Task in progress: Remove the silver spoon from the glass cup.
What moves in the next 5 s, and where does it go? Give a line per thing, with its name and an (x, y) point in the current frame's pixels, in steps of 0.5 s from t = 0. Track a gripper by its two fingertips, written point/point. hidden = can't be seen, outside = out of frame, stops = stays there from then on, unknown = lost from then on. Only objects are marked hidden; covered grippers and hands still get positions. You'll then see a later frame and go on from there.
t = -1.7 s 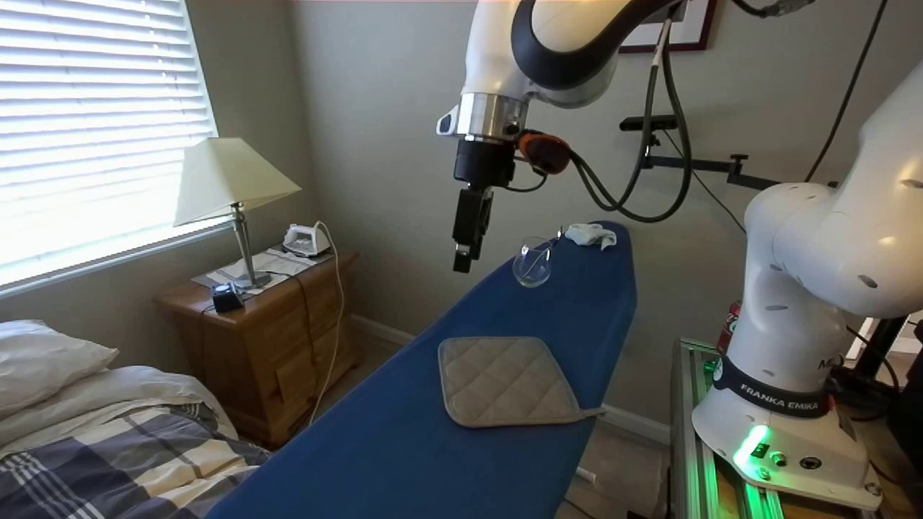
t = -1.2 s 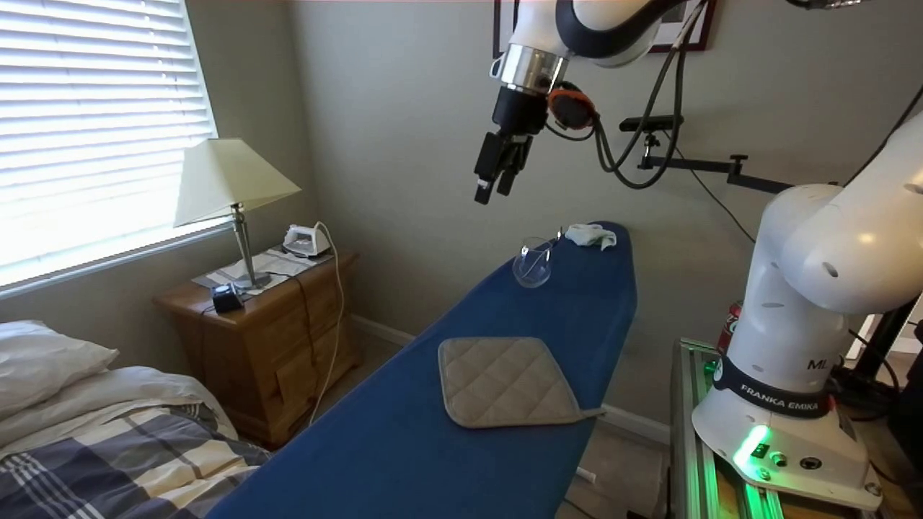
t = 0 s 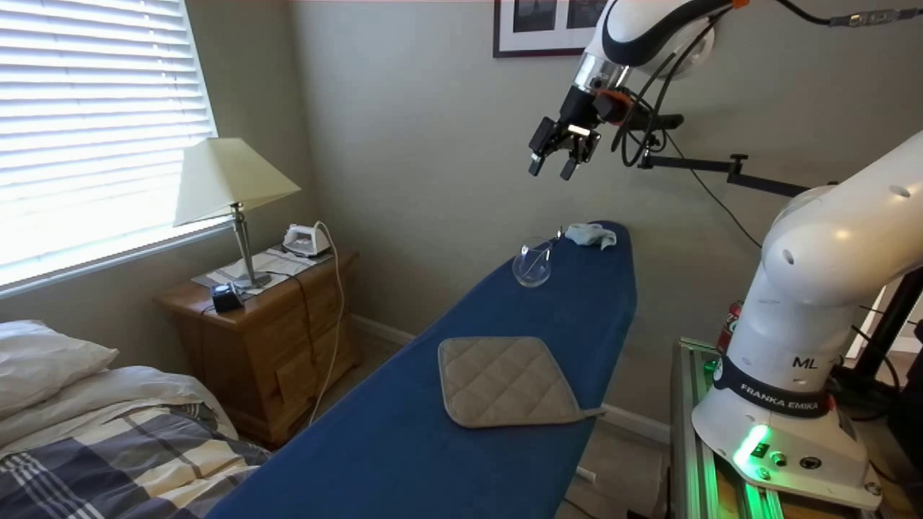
gripper: (564, 178)/(535, 175) (580, 201)/(549, 194) (587, 209)/(554, 200) (586, 217)/(553, 210) (585, 220)/(551, 212) (578, 228)/(544, 218) (578, 230)/(543, 221) (577, 235)/(546, 228) stops

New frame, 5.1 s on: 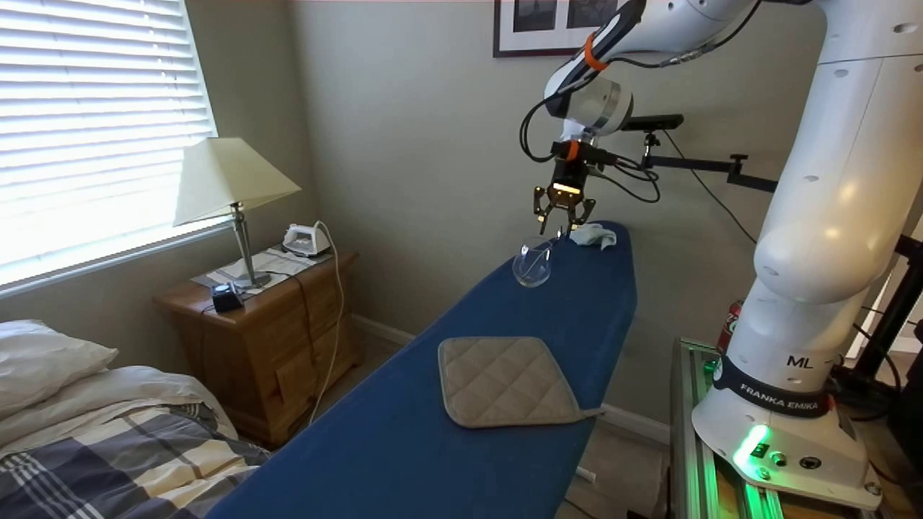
gripper: (568, 240)/(545, 235) (564, 242)/(547, 238) (562, 241)/(547, 238) (562, 241)/(548, 238) (555, 238)/(554, 238) (560, 239)/(546, 235) (565, 241)/(531, 232) (562, 235)/(526, 226) (561, 233)/(526, 223) (566, 234)/(530, 226) (571, 238)/(534, 231)

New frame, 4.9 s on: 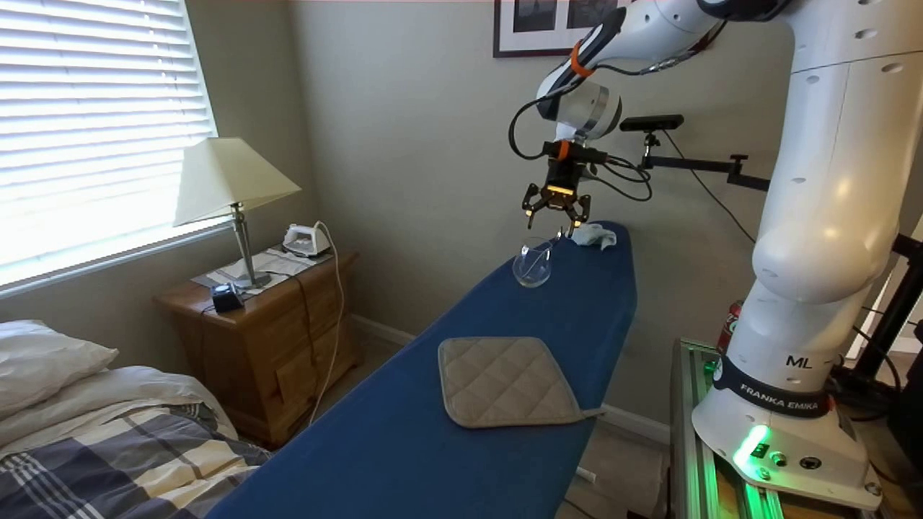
silver spoon: (544, 251) (544, 251) (544, 251) (542, 251) (541, 249) (544, 246) (540, 241) (532, 234) (531, 228) (536, 224) (540, 223)
gripper: (571, 237)/(534, 229) (568, 246)/(541, 242) (562, 249)/(546, 246) (560, 249)/(548, 246) (557, 245)/(547, 244) (551, 240)/(547, 240) (550, 239)/(546, 238) (544, 227)/(540, 226) (545, 218)/(541, 217) (552, 220)/(548, 219) (556, 205)/(552, 205)

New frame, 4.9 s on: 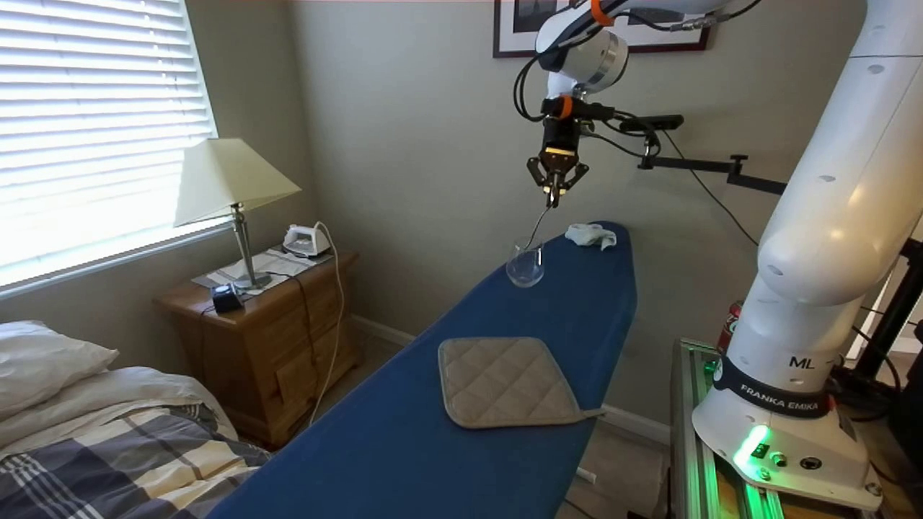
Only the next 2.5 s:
silver spoon: (541, 221) (538, 239) (536, 258) (535, 279) (543, 312) (551, 343)
gripper: (556, 207)/(552, 207) (552, 198)/(548, 198) (554, 231)/(550, 230) (555, 266)/(552, 265) (563, 271)/(546, 268) (568, 264)/(537, 258)

